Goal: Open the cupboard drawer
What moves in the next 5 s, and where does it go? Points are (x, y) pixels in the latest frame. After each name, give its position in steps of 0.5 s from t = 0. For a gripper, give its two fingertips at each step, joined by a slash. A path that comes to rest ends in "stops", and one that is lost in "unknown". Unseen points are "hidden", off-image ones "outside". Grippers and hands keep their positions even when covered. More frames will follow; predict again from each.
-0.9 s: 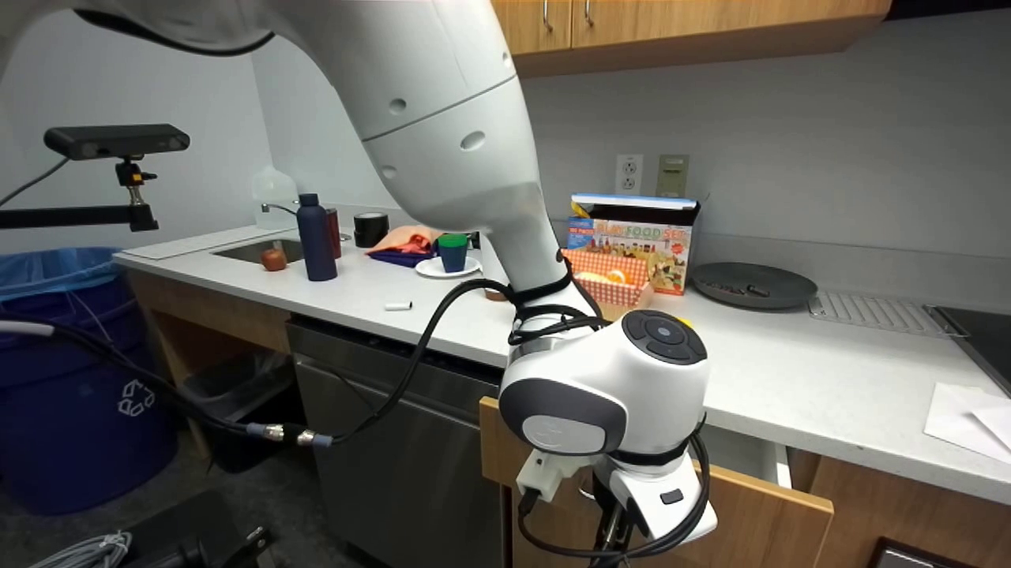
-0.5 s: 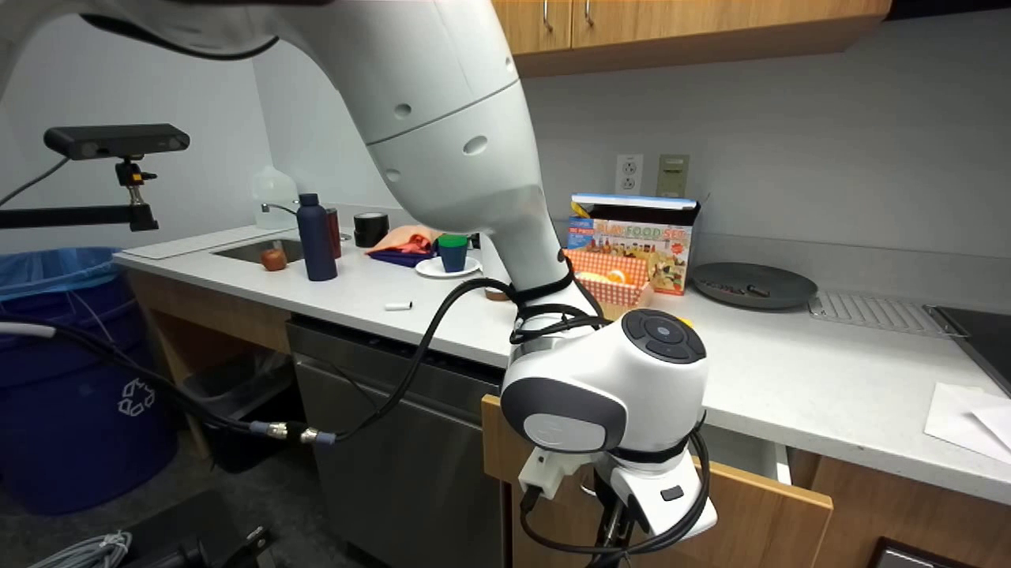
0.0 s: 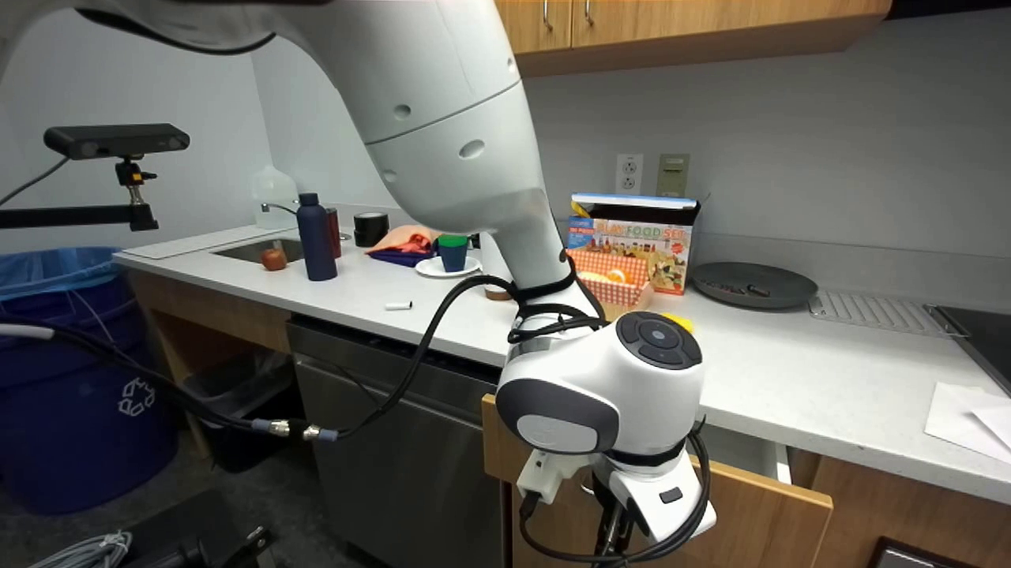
wooden drawer with white interior: (652, 491) (652, 491) (652, 491) (652, 491) (652, 491) (652, 491) (646, 504) (633, 507) (618, 506) (603, 505) (603, 505)
gripper: outside/(621, 508) (602, 515)/(608, 447) (586, 500)/(587, 430) (551, 459)/(551, 398) (547, 459)/(545, 402) (567, 468)/(563, 414) (619, 536)/(614, 472) outside/(654, 566) outside outside outside

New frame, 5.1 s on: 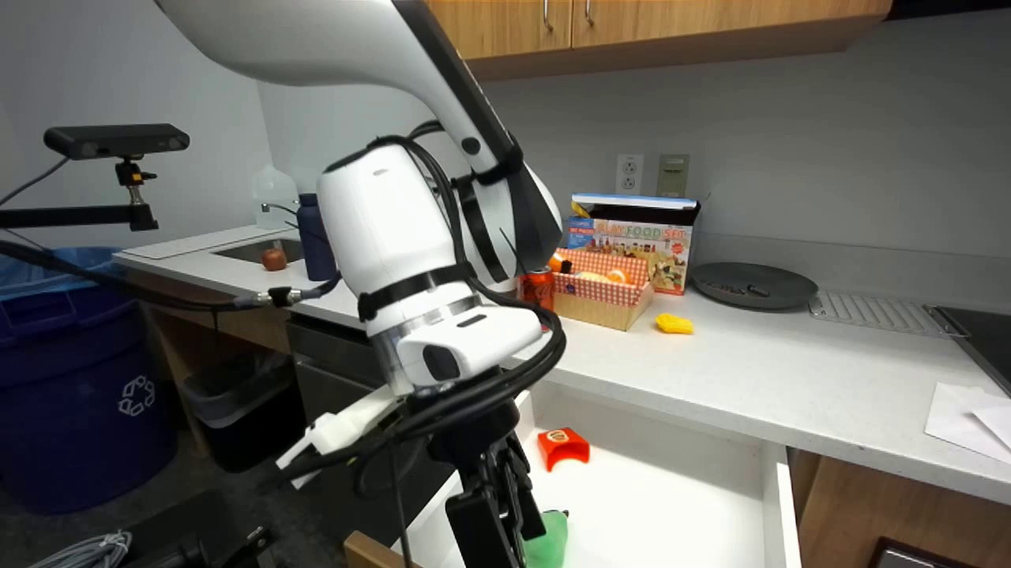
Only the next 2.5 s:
gripper: outside/(536, 539) (475, 523)/(466, 462) (472, 544)/(457, 477) stops

